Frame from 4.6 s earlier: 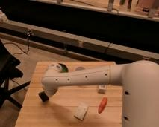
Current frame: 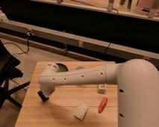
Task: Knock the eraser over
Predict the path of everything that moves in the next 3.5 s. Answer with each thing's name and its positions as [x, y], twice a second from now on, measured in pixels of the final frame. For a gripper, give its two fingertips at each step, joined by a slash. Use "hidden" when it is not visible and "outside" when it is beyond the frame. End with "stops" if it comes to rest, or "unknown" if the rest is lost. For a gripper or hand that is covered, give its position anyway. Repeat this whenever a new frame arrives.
robot's right gripper: [45, 96]/[44, 95] [46, 94]/[45, 93] [47, 95]/[46, 94] [46, 96]/[45, 95] [46, 96]/[45, 95] [45, 96]/[44, 95] [43, 94]/[41, 92] [48, 93]/[47, 92]

